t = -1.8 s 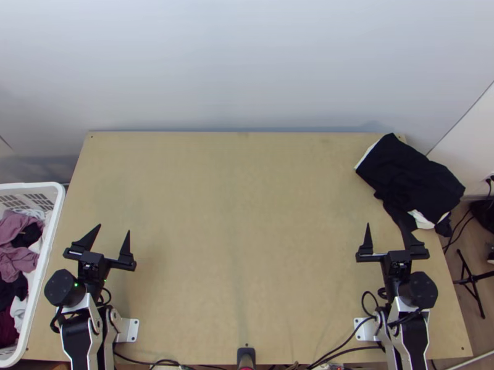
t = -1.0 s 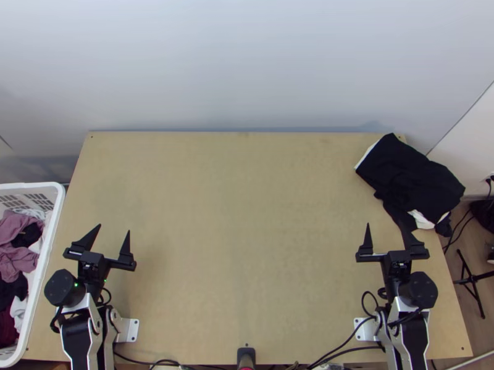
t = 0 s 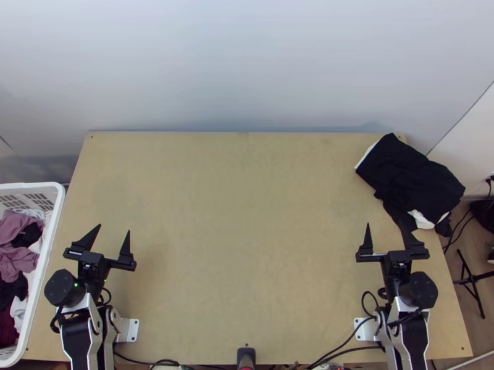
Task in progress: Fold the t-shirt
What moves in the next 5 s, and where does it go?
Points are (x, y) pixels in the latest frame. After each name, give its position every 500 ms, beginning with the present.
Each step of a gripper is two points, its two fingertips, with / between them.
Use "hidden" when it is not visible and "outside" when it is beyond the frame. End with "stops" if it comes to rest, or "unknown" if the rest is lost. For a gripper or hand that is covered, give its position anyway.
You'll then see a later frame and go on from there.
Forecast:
robot's left gripper: (106, 227)/(135, 234) (117, 227)/(144, 236) (131, 228)/(156, 241) (131, 224)/(158, 238) (124, 217)/(152, 230) (78, 182)/(112, 182) (23, 222)/(53, 210) outside/(15, 215) outside/(16, 237) (12, 263)/(30, 254) (18, 256)/(30, 250)
robot's right gripper: (366, 223)/(400, 221) (366, 223)/(400, 221) (362, 224)/(395, 220) (353, 226)/(384, 220) (359, 220)/(394, 213) (362, 193)/(396, 184) (348, 156)/(382, 147) (361, 144)/(396, 138) (365, 144)/(400, 138) stops

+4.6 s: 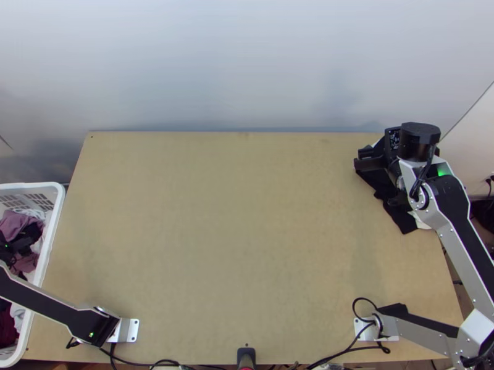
mauve t-shirt: (14, 245) (14, 244) (15, 243) (15, 242) (38, 219) (63, 202) (99, 210) (125, 216) (200, 206) (228, 205) (233, 205)
robot's left gripper: (13, 262)/(31, 253) (18, 254)/(30, 248) (28, 246)/(29, 246) (28, 235)/(28, 235) (31, 194)/(31, 194) (85, 162)/(85, 162) (129, 171)/(129, 171) (156, 178)/(156, 178) (246, 147)/(246, 147) (284, 162)/(285, 162) (231, 136)/(252, 150)
robot's right gripper: (365, 145)/(399, 139) (363, 147)/(398, 141) (364, 148)/(398, 141) (362, 148)/(397, 142) (366, 151)/(401, 146) (382, 171)/(418, 168) (411, 196)/(450, 196) (430, 215)/(472, 220) (440, 229)/(483, 237) (432, 240)/(472, 249) (407, 235)/(445, 238)

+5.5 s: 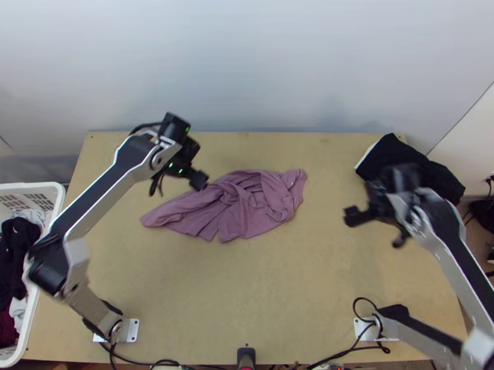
mauve t-shirt: (233, 205) (233, 205) (233, 205) (233, 205) (235, 204) (250, 205) (268, 208) (273, 208) (270, 207) (247, 160) (250, 182)
robot's left gripper: (183, 163)/(205, 178) (151, 190)/(173, 206) (141, 197)/(163, 213) (139, 200)/(161, 215) (140, 197)/(162, 212) (147, 187)/(169, 202) (173, 196)/(190, 214) (188, 194)/(199, 208) (185, 186)/(185, 186) (121, 138)/(121, 138) (107, 180)/(107, 180)
robot's right gripper: (347, 211)/(376, 200) (310, 188)/(328, 179) (290, 173)/(305, 165) (281, 177)/(295, 169) (291, 163)/(291, 163) (321, 141)/(321, 141) (344, 173)/(344, 173) (345, 174)/(345, 174) (342, 170)/(343, 170) (362, 131)/(362, 131) (358, 160)/(358, 160)

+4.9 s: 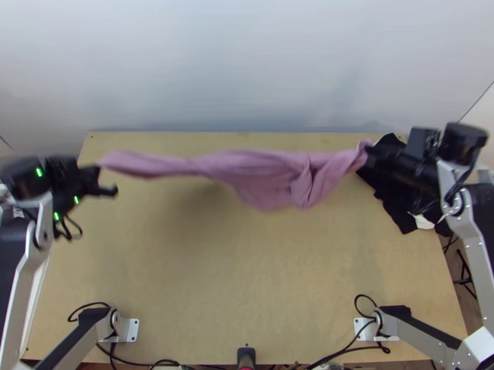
mauve t-shirt: (251, 174) (246, 215) (256, 224) (256, 226) (255, 226) (255, 226) (256, 218) (257, 208) (259, 197) (249, 195) (239, 192)
robot's left gripper: (100, 163)/(100, 163) (134, 225)/(134, 225) (133, 238)/(150, 247) (160, 208)/(179, 228) (213, 192)/(220, 213) (223, 187)/(226, 207) (221, 195)/(222, 202) (216, 193)/(217, 195) (185, 155)/(186, 156) (125, 116)/(126, 116) (97, 114)/(97, 114)
robot's right gripper: (364, 145)/(364, 145) (346, 203)/(346, 203) (357, 191)/(357, 191) (348, 205)/(348, 205) (342, 206)/(343, 205) (344, 205)/(344, 205) (346, 202)/(346, 202) (346, 200)/(346, 199) (357, 169)/(358, 168) (382, 134)/(382, 134) (367, 139)/(367, 139)

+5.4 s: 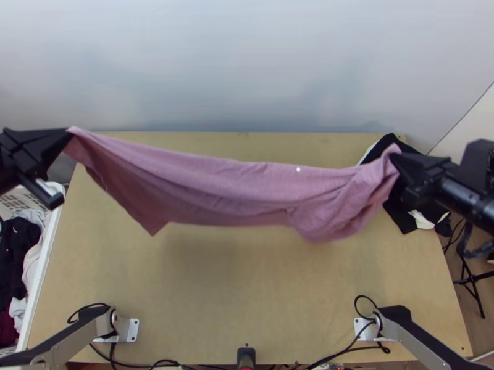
mauve t-shirt: (232, 190) (235, 206) (239, 221) (242, 237) (242, 236) (242, 236) (242, 236) (242, 236) (242, 236) (241, 231) (234, 218)
robot's left gripper: (77, 129)/(77, 129) (99, 166)/(99, 166) (144, 196)/(144, 196) (166, 202)/(166, 202) (171, 194)/(171, 194) (168, 191)/(168, 191) (165, 192)/(165, 192) (164, 192)/(164, 192) (163, 193)/(163, 193) (160, 188)/(160, 188) (111, 163)/(111, 163)
robot's right gripper: (386, 152)/(387, 152) (360, 192)/(361, 192) (337, 202)/(338, 202) (327, 203)/(338, 203) (327, 196)/(344, 194) (317, 204)/(331, 202) (316, 214)/(330, 212) (315, 217)/(328, 215) (314, 216)/(319, 215) (317, 206)/(317, 206) (339, 173)/(339, 173)

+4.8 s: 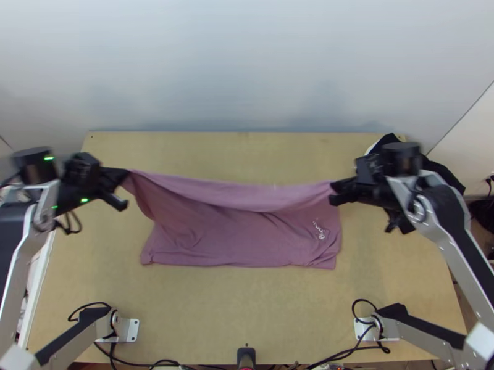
mauve t-shirt: (238, 223) (228, 210) (247, 227) (239, 272) (238, 265) (241, 245) (242, 233) (243, 235) stops
robot's left gripper: (134, 173)/(134, 173) (84, 152)/(84, 152) (39, 185)/(39, 185) outside (104, 169)/(104, 169) (141, 179)/(141, 179) (142, 181)/(142, 181) (137, 193)/(137, 193) (147, 218)/(147, 218) (138, 220)/(149, 226) (121, 210)/(144, 220)
robot's right gripper: (327, 186)/(327, 186) (365, 161)/(365, 161) (450, 179)/(450, 179) (492, 215)/(492, 215) (364, 158)/(364, 158) (316, 162)/(316, 162) (310, 161)/(310, 161) (323, 175)/(323, 175) (324, 191)/(324, 191) (319, 201)/(333, 199) (321, 195)/(342, 192)

